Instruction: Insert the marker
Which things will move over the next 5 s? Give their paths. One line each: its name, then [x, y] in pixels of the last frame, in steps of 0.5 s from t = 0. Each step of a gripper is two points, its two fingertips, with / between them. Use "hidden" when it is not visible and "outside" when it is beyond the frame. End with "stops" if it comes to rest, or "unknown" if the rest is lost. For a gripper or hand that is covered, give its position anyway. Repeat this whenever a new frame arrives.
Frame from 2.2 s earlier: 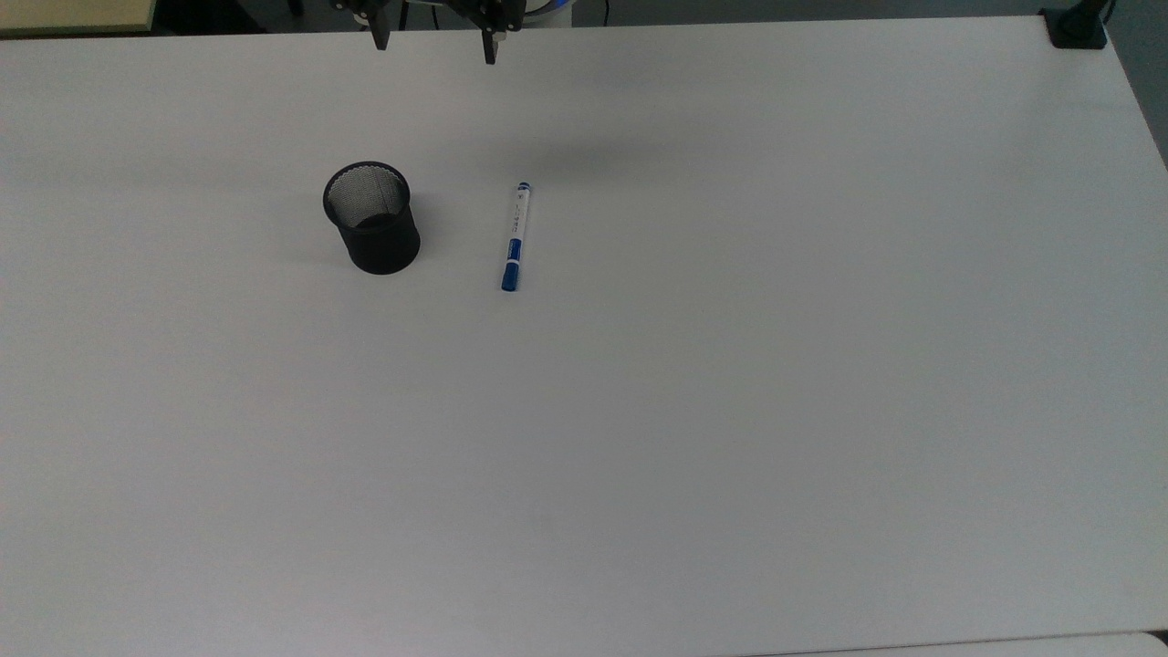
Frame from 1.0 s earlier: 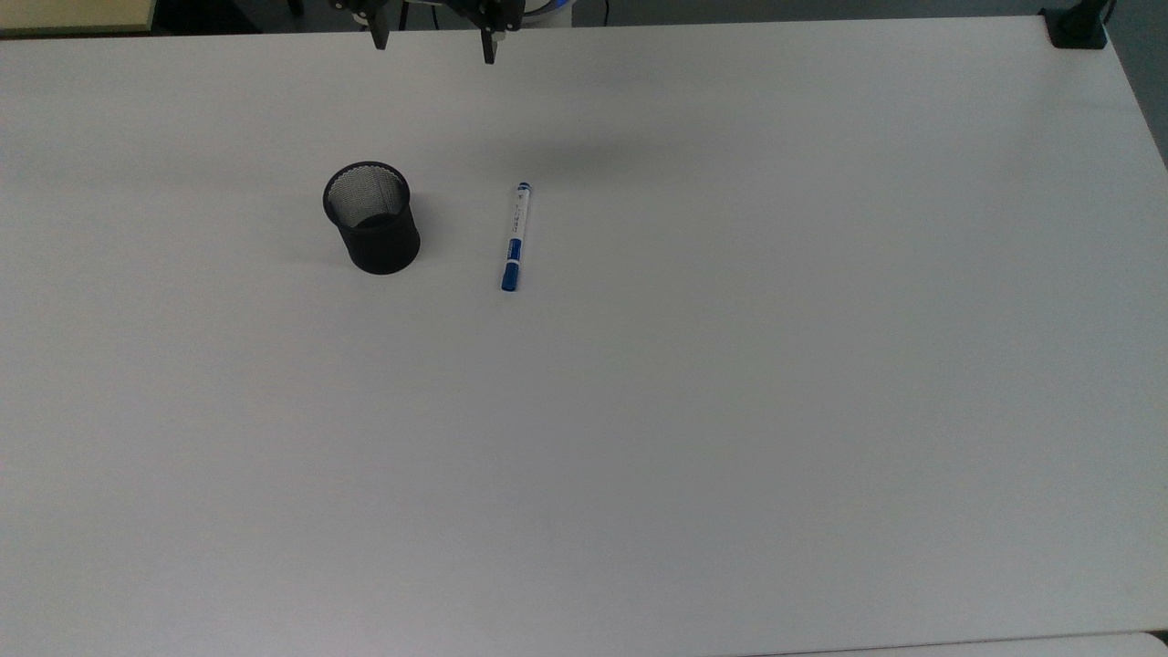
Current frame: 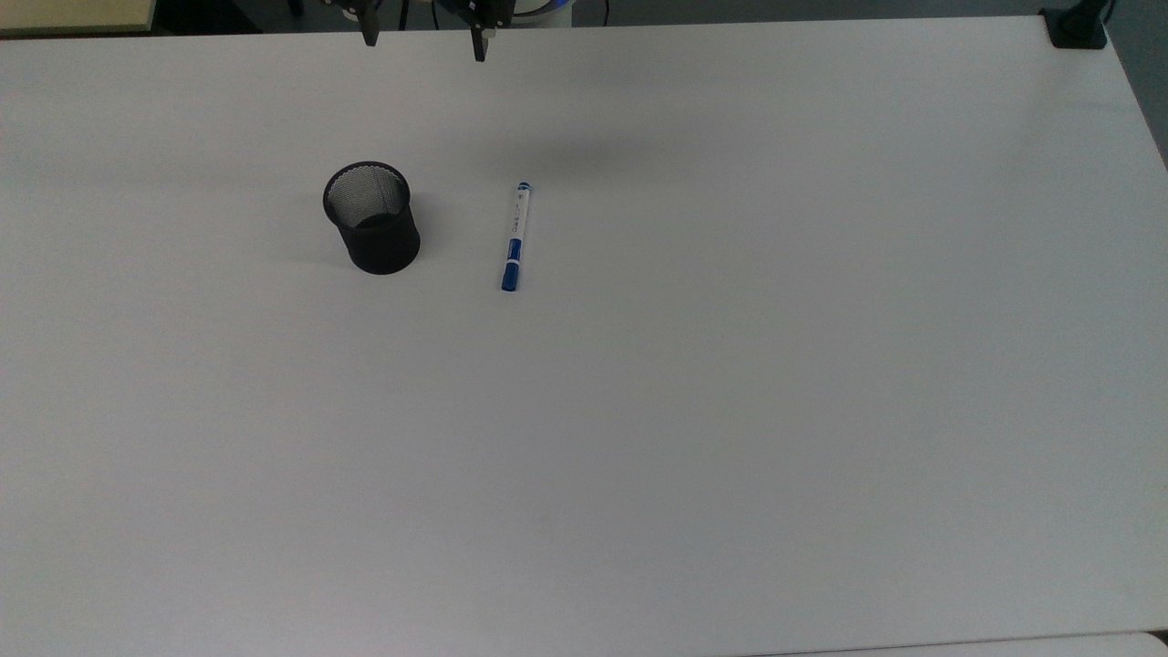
gripper: [379, 39]/[477, 54] [378, 39]/[477, 54] [378, 39]/[477, 54] [407, 79]/[502, 83] [472, 141]/[555, 139] [458, 170]/[533, 171] [442, 172]/[512, 172] [467, 240]/[530, 240] [470, 256]/[524, 256] [490, 258]/[535, 257] [499, 264]/[531, 264]

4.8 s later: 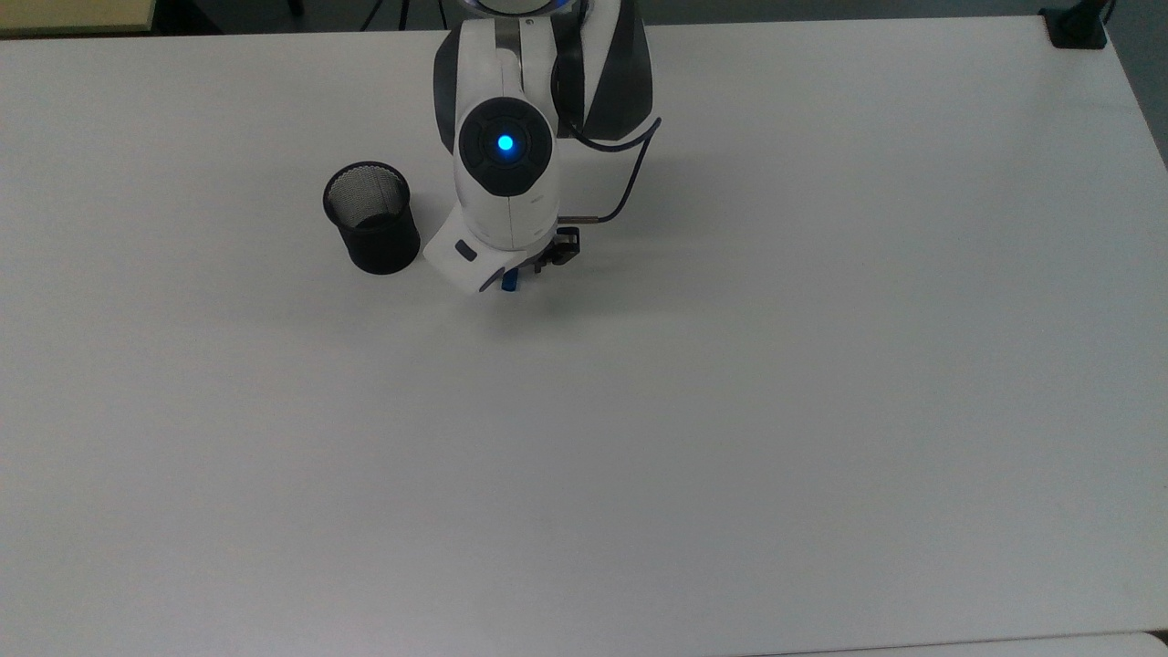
blue and white marker: [516, 237] [518, 239] [490, 221] [431, 186] [362, 140] [336, 181] [346, 223] [353, 224] [360, 224] stops
gripper: [495, 263]/[535, 263] [508, 265]/[521, 265] [497, 259]/[511, 259] [412, 205]/[427, 206] [342, 150]/[359, 152] [313, 194]/[329, 197] [322, 239]/[338, 241] [330, 239]/[345, 241] [337, 238]/[352, 241] [342, 237]/[356, 239] [323, 228]/[380, 236]

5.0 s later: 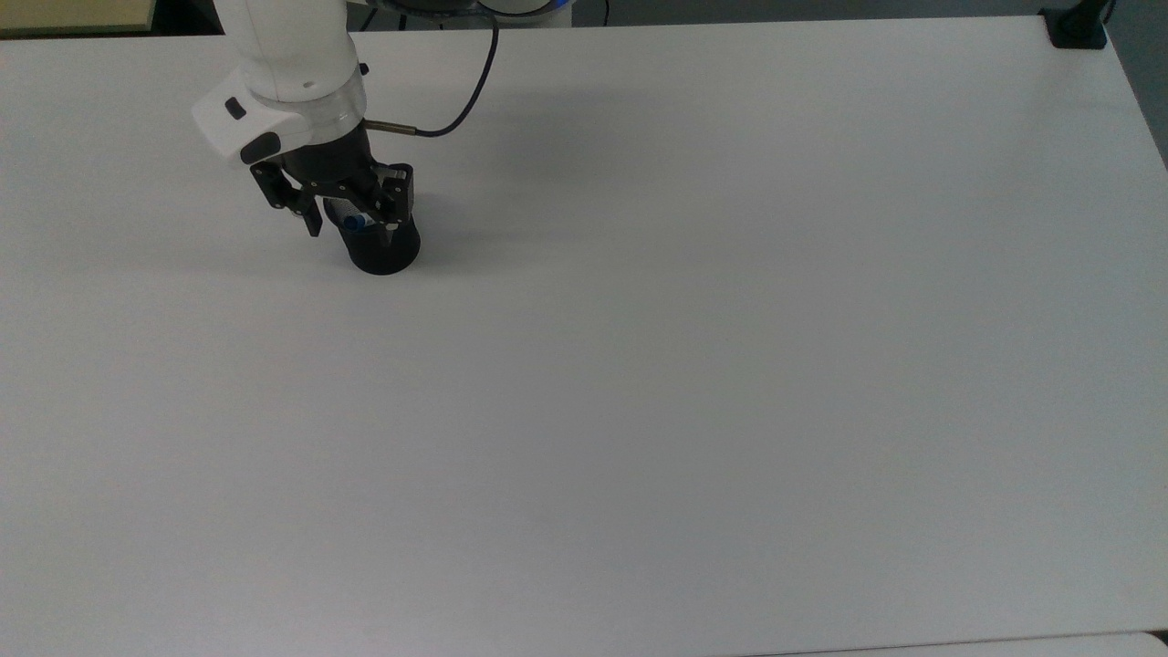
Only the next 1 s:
gripper: [321, 226]/[383, 235] [306, 167]/[394, 179] [323, 98]/[419, 108]

